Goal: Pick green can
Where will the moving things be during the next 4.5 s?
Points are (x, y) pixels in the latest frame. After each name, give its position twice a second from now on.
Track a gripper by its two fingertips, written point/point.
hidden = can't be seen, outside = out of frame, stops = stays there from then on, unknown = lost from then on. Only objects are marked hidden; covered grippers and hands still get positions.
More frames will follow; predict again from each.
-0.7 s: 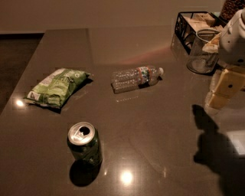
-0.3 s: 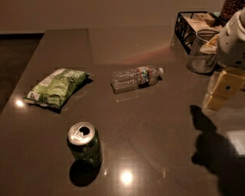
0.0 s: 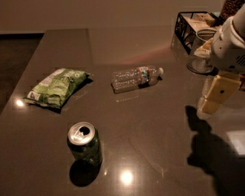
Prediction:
green soda can: (85, 145) (85, 145) (85, 145) (85, 145) (85, 145) (85, 145) (85, 145) (85, 145) (85, 136) (86, 129)
robot gripper: (195, 54)/(203, 117) (173, 66)/(182, 131) (152, 76)/(160, 143) (131, 84)/(137, 156) (110, 93)/(114, 168) (98, 103)/(98, 183) (85, 111)/(83, 190) (75, 123)/(72, 164) (73, 117)/(71, 151) (73, 109)/(71, 141)

